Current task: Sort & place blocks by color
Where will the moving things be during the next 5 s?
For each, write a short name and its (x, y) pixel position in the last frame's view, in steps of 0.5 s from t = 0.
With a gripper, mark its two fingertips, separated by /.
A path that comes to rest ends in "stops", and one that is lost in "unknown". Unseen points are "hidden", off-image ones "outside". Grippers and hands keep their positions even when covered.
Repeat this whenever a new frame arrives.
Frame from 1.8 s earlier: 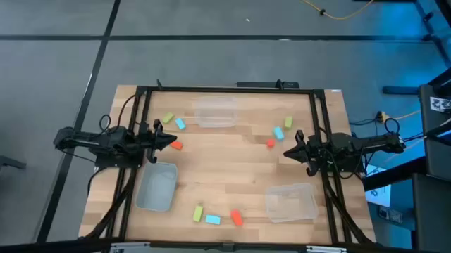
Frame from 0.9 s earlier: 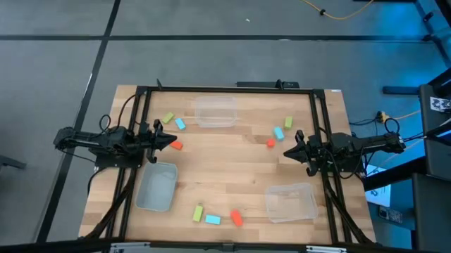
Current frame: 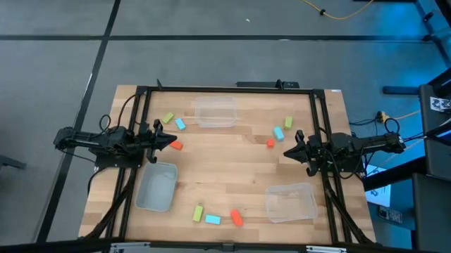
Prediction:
robot's right gripper: (284, 155)/(284, 154) (284, 155)/(284, 154) (284, 155)/(284, 154) (284, 155)/(284, 154) (284, 155)/(284, 154) (284, 155)/(284, 154) (284, 155)/(284, 154) (284, 155)/(284, 154) (284, 155)/(284, 154) (314, 120)/(313, 119) (314, 103)/(313, 103)

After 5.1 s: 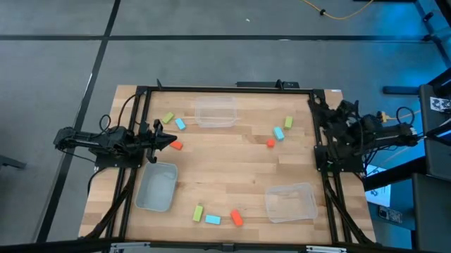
light blue block: (278, 134) (278, 134) (278, 134) (278, 134) hidden hidden hidden hidden hidden (267, 134) (251, 136)
robot's right gripper: (306, 102)/(305, 100) (287, 109)/(293, 107) (280, 123)/(289, 121) (276, 132)/(286, 130) (274, 133)/(283, 131) (274, 134)/(283, 132) (275, 134)/(283, 132) (276, 134)/(282, 133) (280, 136)/(285, 134) (260, 133)/(263, 130) (251, 140)/(251, 135)

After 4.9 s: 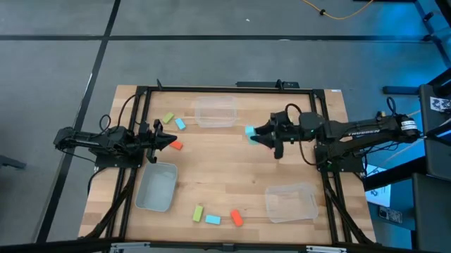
light blue block: (251, 135) (251, 138) (251, 139) (251, 139) (252, 140) (257, 147) (284, 185) hidden hidden hidden hidden
robot's left gripper: (177, 138)/(177, 138) (177, 138)/(177, 138) (172, 126)/(172, 127) (188, 124)/(188, 125) (189, 121)/(190, 128) stops
robot's right gripper: (251, 138)/(251, 133) (252, 142)/(251, 137) (252, 142)/(251, 136) (252, 142)/(251, 136) (252, 142)/(251, 136) (253, 145)/(251, 140) (286, 191)/(286, 186) (289, 206)/(292, 202) (285, 202)/(289, 197) (282, 199)/(286, 194) (281, 199)/(286, 193)

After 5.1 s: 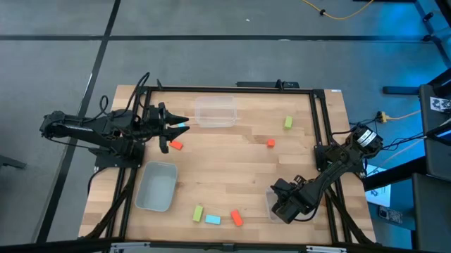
robot's left gripper: (189, 119)/(190, 127) (189, 119)/(190, 127) (189, 119)/(190, 127) (189, 119)/(190, 127) (189, 119)/(190, 127) (189, 119)/(190, 127) (189, 120)/(190, 128) (189, 118)/(190, 125) (174, 107)/(180, 110) (169, 121)/(177, 120) (175, 121)/(184, 120)
robot's right gripper: (281, 199)/(286, 193) (281, 203)/(289, 193) (290, 209)/(296, 196) (267, 174)/(274, 163) (243, 144)/(245, 129) (260, 129)/(259, 117) stops

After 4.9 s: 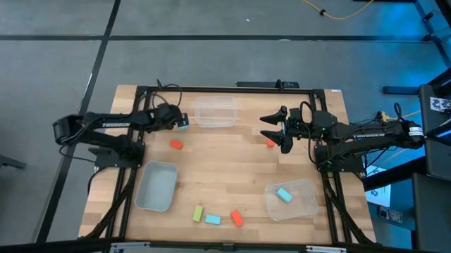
light blue block: (180, 124) (180, 124) (180, 124) hidden hidden (178, 116) (180, 113) (194, 120) (203, 126) (216, 129) (221, 130)
robot's left gripper: (174, 122)/(183, 120) (175, 122)/(183, 120) (174, 123)/(183, 120) (175, 126)/(184, 124) (176, 127)/(181, 127) (175, 124)/(177, 124) (184, 113)/(184, 114) (201, 130)/(201, 132) (206, 129)/(206, 131) (218, 131)/(219, 133) (234, 136)/(234, 138)
robot's right gripper: (261, 131)/(260, 119) (261, 132)/(260, 120) (260, 132)/(260, 120) (260, 132)/(260, 120) (260, 132)/(260, 120) (260, 132)/(260, 120) (263, 128)/(262, 116) (266, 125)/(264, 113) (266, 125)/(264, 113) (243, 135)/(243, 122) (233, 138)/(233, 124)

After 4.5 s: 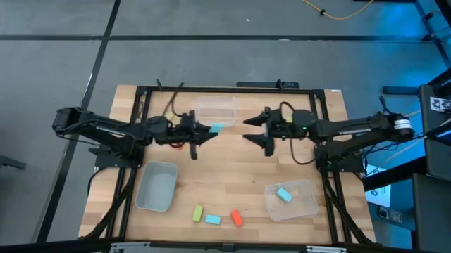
light blue block: (216, 129) (221, 130) (227, 132) (233, 134) (255, 136) (271, 133) (275, 148) (282, 174) hidden hidden hidden
robot's left gripper: (218, 131)/(219, 133) (234, 136)/(234, 138) (234, 136)/(234, 138) (233, 133)/(234, 139) (210, 124)/(210, 132) (190, 117)/(191, 125) stops
robot's right gripper: (243, 135)/(243, 122) (233, 138)/(233, 124) (233, 134)/(233, 131) (233, 135)/(233, 133) (258, 137)/(258, 134) (276, 132)/(276, 129) (277, 146)/(276, 144) (285, 176)/(284, 174) (291, 199)/(291, 197) (298, 201)/(299, 198) (296, 196)/(297, 194)

